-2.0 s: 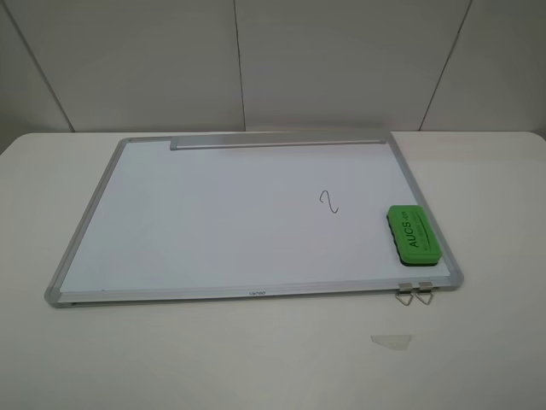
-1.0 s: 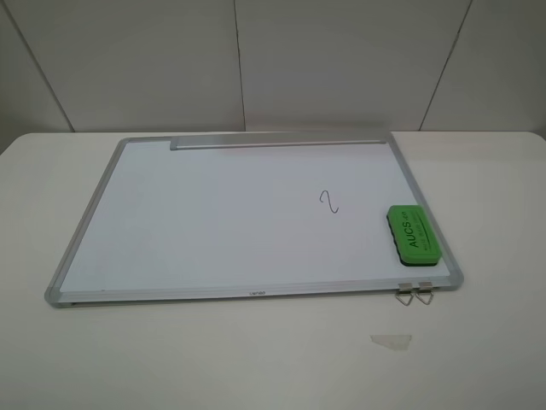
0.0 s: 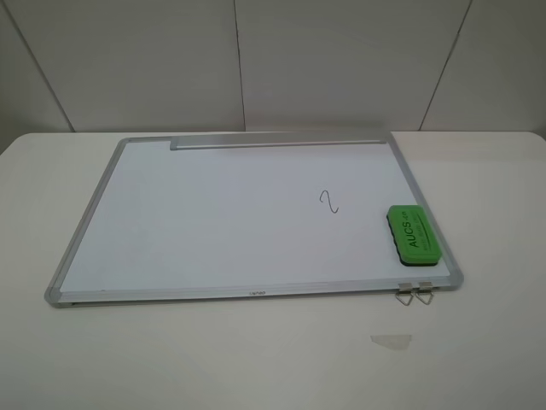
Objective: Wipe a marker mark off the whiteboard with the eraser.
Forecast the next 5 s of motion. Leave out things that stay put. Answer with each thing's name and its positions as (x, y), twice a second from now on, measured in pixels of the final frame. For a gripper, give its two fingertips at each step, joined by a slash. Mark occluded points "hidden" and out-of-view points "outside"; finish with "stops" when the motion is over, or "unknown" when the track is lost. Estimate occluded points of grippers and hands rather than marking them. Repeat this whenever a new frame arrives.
green whiteboard eraser: (415, 235) (415, 235) (415, 235) (415, 235) (415, 235) (415, 235) (415, 233) (416, 222) (416, 210) (352, 181) (334, 205)
black robot gripper: outside (507, 191)/(544, 198) (455, 198)/(516, 205) (406, 213)/(466, 213) (388, 225)/(444, 223) (382, 234)/(433, 232) (389, 236)/(433, 230) (391, 225)/(434, 218) (393, 214)/(436, 206) (331, 186)/(370, 173) (315, 212)/(350, 197)

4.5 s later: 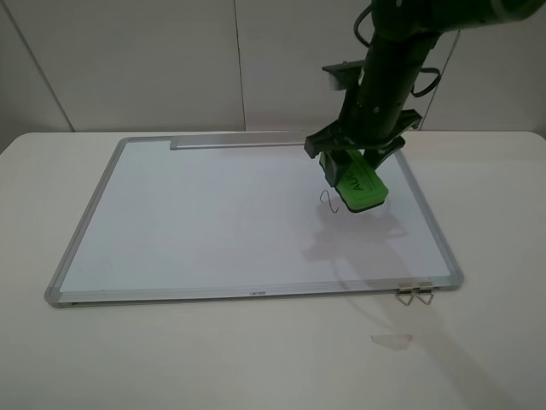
green whiteboard eraser: (353, 180) (335, 204) (333, 208) (364, 195) (364, 194) (290, 222) (300, 214) (326, 199) (340, 193) (342, 199) (350, 202)
black robot gripper: (332, 185)/(371, 172) (316, 211)/(350, 196) (314, 215)/(348, 200) (346, 201)/(379, 189) (344, 199)/(379, 189) (271, 230)/(305, 212) (281, 220)/(315, 204) (307, 205)/(340, 191) (321, 198)/(354, 185) (323, 205)/(356, 191) (332, 209)/(366, 195)

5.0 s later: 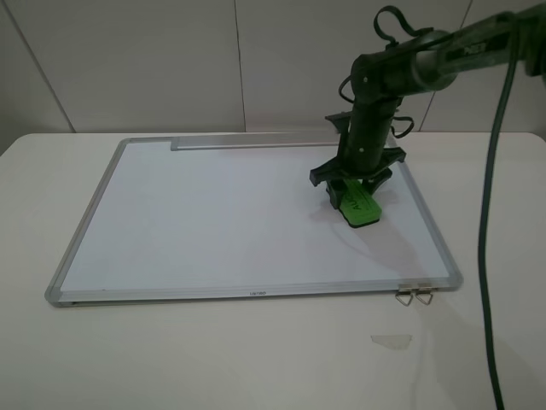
green whiteboard eraser: (354, 201) (348, 205) (292, 231) (303, 229) (379, 194) (420, 202) (415, 225) stops
black robot gripper: (335, 208)/(369, 195) (330, 213)/(364, 198) (274, 241)/(306, 218) (285, 240)/(319, 217) (358, 200)/(396, 189) (398, 206)/(438, 199) (392, 228)/(434, 222) (392, 228)/(438, 223) (407, 212)/(465, 210) (481, 188)/(537, 193) outside

